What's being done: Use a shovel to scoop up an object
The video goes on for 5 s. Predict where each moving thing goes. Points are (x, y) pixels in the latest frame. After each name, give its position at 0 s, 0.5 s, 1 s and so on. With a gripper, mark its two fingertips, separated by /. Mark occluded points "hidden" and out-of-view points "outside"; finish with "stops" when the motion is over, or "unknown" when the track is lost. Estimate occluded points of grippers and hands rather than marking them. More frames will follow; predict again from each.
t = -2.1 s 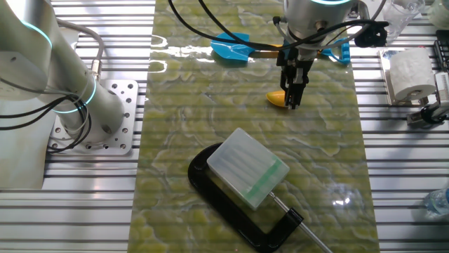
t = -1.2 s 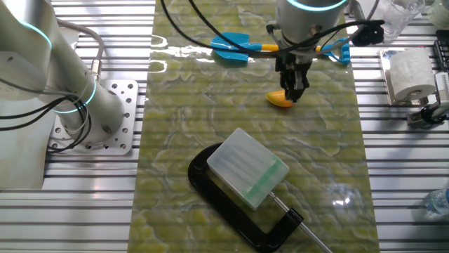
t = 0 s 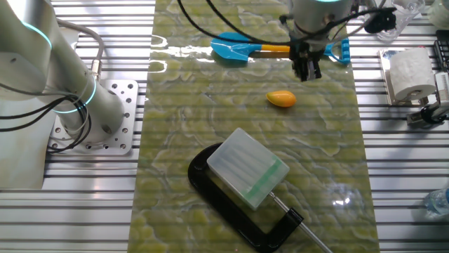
gripper: (299, 75)/(299, 75) (304, 64)/(304, 64) (304, 56)/(304, 56) (298, 50)/(298, 50) (298, 53)/(298, 53) (298, 54)/(298, 54) (297, 54)/(297, 54) (298, 57)/(298, 57) stops

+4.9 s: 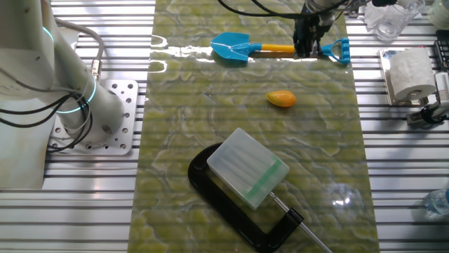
gripper: (296, 58)/(296, 58) (293, 51)/(294, 54) (290, 34)/(292, 46) (289, 36)/(290, 47) (290, 41)/(291, 53) (296, 37)/(296, 49) (295, 41)/(296, 52) (295, 43)/(295, 54) stops

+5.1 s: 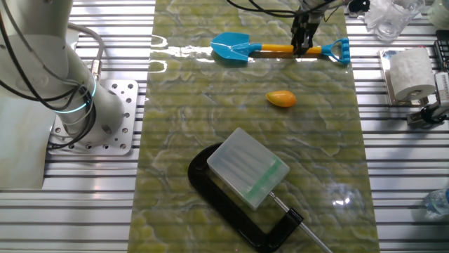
blue and yellow toy shovel: (276, 49) (277, 48) (279, 47) (280, 45) (285, 41) (298, 32) (310, 22) (317, 22) (319, 24) (310, 23) (309, 24)
gripper: (294, 45)/(294, 56) (294, 49)/(294, 54) (295, 48)/(296, 52) (298, 40)/(299, 44) (303, 31)/(306, 34) (319, 9)/(323, 11) outside/(327, 2) (323, 5)/(328, 7) outside/(328, 0) (312, 3)/(318, 5) (315, 1)/(320, 2)

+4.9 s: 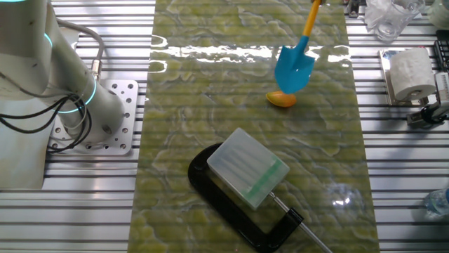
blue and yellow toy shovel: (310, 25) (306, 22) (309, 27) (311, 24) (313, 22) (313, 25) (313, 27) (312, 30) (312, 33) (311, 36) (311, 39)
orange toy mango: (281, 98) (281, 98) (282, 99) (286, 100) (289, 102) (290, 108) stops
gripper: (314, 1)/(319, 3) (310, 0)/(316, 2) (312, 3)/(318, 4) outside outside (317, 3)/(322, 4) (316, 6)/(321, 7) (315, 12)/(320, 13) (315, 12)/(320, 13) (314, 17)/(319, 17) (315, 20)/(320, 21)

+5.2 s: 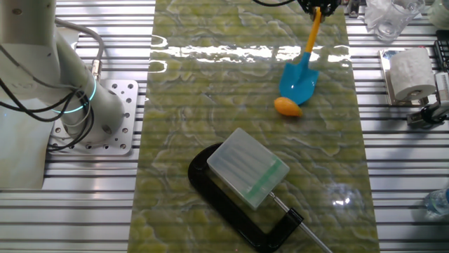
blue and yellow toy shovel: (311, 40) (313, 45) (314, 49) (314, 50) (314, 53) (315, 59) (316, 63) (318, 68) (321, 75) (322, 81) (323, 85)
orange toy mango: (288, 107) (287, 109) (287, 111) (287, 113) (286, 116) (286, 124) (286, 144) (292, 160) stops
gripper: (315, 21)/(320, 22) (318, 26)/(323, 27) (319, 29)/(324, 30) (320, 31)/(325, 33) (320, 35)/(325, 36) (321, 40)/(326, 41) (322, 46)/(327, 47) (324, 49)/(329, 51) (325, 56)/(331, 57) (326, 62)/(331, 63) (326, 66)/(331, 67)

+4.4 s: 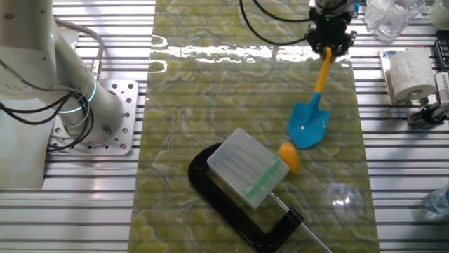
blue and yellow toy shovel: (322, 80) (323, 84) (324, 89) (325, 94) (323, 96) (323, 98) (321, 101) (320, 103) (318, 104) (318, 105) (321, 102)
orange toy mango: (289, 157) (291, 158) (292, 158) (292, 158) (290, 160) (289, 160) (287, 162) (286, 161) (290, 159) (302, 153) (306, 151)
gripper: (326, 62)/(331, 63) (326, 65)/(332, 66) (327, 69)/(332, 69) (327, 73)/(332, 74) (327, 75)/(332, 75) (327, 78)/(332, 79) (326, 81)/(332, 82) (326, 82)/(331, 84) (325, 85)/(330, 86) (324, 86)/(329, 88) (327, 83)/(332, 85)

